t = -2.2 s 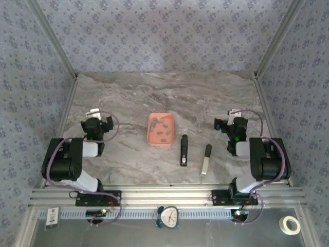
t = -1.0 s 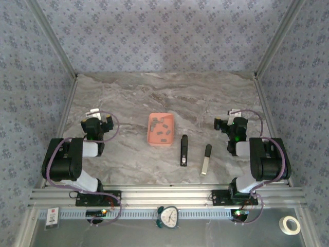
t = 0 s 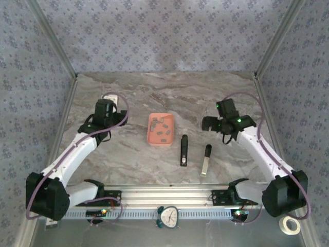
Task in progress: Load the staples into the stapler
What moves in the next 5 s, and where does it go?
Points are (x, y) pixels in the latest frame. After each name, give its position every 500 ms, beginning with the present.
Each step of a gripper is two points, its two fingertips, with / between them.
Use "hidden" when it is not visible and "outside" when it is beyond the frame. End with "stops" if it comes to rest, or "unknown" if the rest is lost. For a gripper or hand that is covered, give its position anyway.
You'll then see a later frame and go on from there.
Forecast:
beige and black stapler: (207, 160) (207, 160) (207, 160) (205, 156) (189, 144) (176, 136) (170, 135) (169, 135) (167, 135) stops
robot's left gripper: (108, 112)/(123, 113) (114, 120)/(129, 120) (117, 122)/(131, 122) (121, 119)/(135, 121) (142, 113)/(149, 123) (158, 123)/(159, 138) (162, 127)/(161, 139) (161, 132)/(161, 135) (158, 131)/(158, 135) (158, 132)/(157, 137) (156, 130)/(156, 135)
robot's right gripper: (207, 125)/(226, 127) (203, 146)/(216, 149) (204, 152)/(212, 155) (207, 148)/(211, 149) (190, 131)/(193, 128) (172, 136)/(172, 131) (169, 136)/(169, 131) (168, 135)/(168, 130) (165, 137)/(167, 125) (162, 136)/(163, 128) (169, 131)/(169, 127)

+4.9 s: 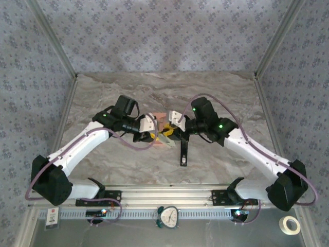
beige and black stapler: (164, 136) (168, 132) (159, 124) (159, 124) (159, 126) (160, 128) (161, 129) (166, 130) (167, 132) (168, 131) (171, 131)
robot's left gripper: (158, 132)/(158, 137) (153, 126)/(153, 131) (150, 118)/(150, 123) (152, 119)/(152, 124) (152, 120)/(152, 125) (153, 123)/(153, 129) (154, 124)/(154, 130) (155, 115)/(157, 129) (154, 116)/(160, 127) (152, 114)/(159, 124) (149, 114)/(157, 123)
robot's right gripper: (165, 134)/(165, 129) (179, 128)/(181, 124) (190, 130)/(192, 127) (175, 129)/(180, 118) (157, 121)/(166, 111) (160, 132)/(163, 120) (159, 131)/(160, 121) (165, 127)/(165, 123) (166, 130)/(167, 126) (167, 129)/(168, 125) (172, 126)/(174, 122)

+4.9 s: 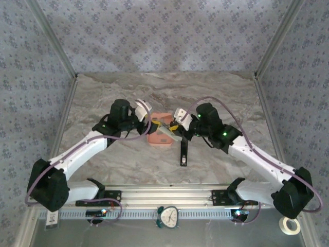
beige and black stapler: (171, 131) (172, 129) (174, 126) (174, 125) (175, 123) (175, 123) (174, 123) (173, 121) (172, 120) (160, 115) (132, 114)
robot's left gripper: (152, 115)/(159, 123) (146, 117)/(154, 124) (147, 120)/(154, 128) (154, 119)/(161, 127) (153, 114)/(157, 125) (165, 115)/(165, 128) (170, 119)/(169, 131) (172, 120)/(171, 128) (172, 122)/(172, 125) (161, 116)/(162, 117) (131, 115)/(133, 115)
robot's right gripper: (171, 127)/(172, 124) (174, 125)/(176, 121) (177, 112)/(180, 108) (179, 107)/(181, 103) (184, 107)/(186, 103) (181, 110)/(182, 106) (180, 108)/(181, 104) (178, 109)/(179, 105) (178, 108)/(179, 104) (187, 102)/(195, 93) (190, 107)/(199, 105)

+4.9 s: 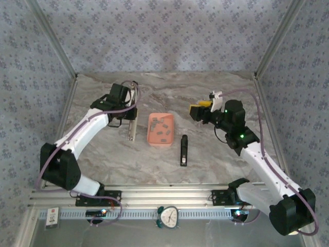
beige and black stapler: (133, 112) (132, 125) stops
robot's left gripper: (132, 113)/(134, 113) (130, 123)/(132, 123) (131, 126)/(133, 126) (128, 126)/(136, 125) (120, 115)/(134, 113) (122, 124)/(137, 121) stops
robot's right gripper: (190, 106)/(199, 104) (188, 112)/(197, 110) (188, 114)/(197, 113) (187, 118)/(195, 117) (189, 124)/(198, 124) (190, 144)/(203, 144) (183, 146)/(195, 147) (179, 143)/(190, 144) (179, 142)/(191, 143) (180, 141)/(193, 143) (177, 142)/(189, 143)

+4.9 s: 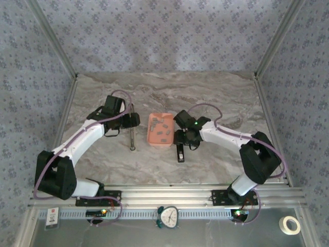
black stapler: (180, 147) (183, 145) (187, 143) (185, 135) (180, 137) (174, 138) (170, 137) (169, 136) stops
robot's left gripper: (122, 124)/(137, 121) (122, 123)/(136, 120) (124, 119)/(138, 117) (138, 112)/(148, 116) (148, 114)/(152, 126) (158, 122)/(157, 137) (162, 129)/(160, 140) (160, 133)/(159, 136) (158, 131)/(158, 136) (160, 131)/(159, 137) (162, 128)/(160, 138)
robot's right gripper: (178, 142)/(190, 143) (179, 143)/(187, 144) (185, 140)/(189, 140) (184, 132)/(188, 131) (179, 137)/(181, 133) (174, 141)/(175, 137) (169, 139)/(170, 134) (170, 137)/(172, 127) (165, 136)/(167, 126) (165, 131)/(165, 130) (166, 132)/(166, 130)

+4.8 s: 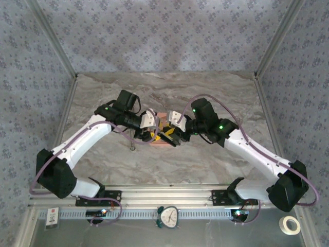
black stapler: (166, 136) (167, 136) (168, 136) (170, 132) (172, 124) (169, 116) (164, 108) (173, 109) (185, 114) (193, 117) (196, 119)
robot's left gripper: (161, 128)/(159, 138) (162, 128)/(160, 139) (163, 132)/(162, 135) (158, 125)/(157, 129) (151, 113)/(151, 118) (146, 100)/(147, 104) (153, 100)/(156, 105) (168, 105)/(171, 110) (183, 114)/(187, 117) (189, 118)/(193, 122) (194, 124)/(197, 128)
robot's right gripper: (166, 132)/(166, 130) (165, 133)/(166, 130) (167, 133)/(168, 129) (184, 127)/(185, 124) (198, 127)/(200, 125) (204, 127)/(207, 125) (193, 112)/(200, 113) (200, 110)/(206, 117) (207, 112)/(213, 122) (205, 108)/(211, 119) (193, 110)/(201, 120)

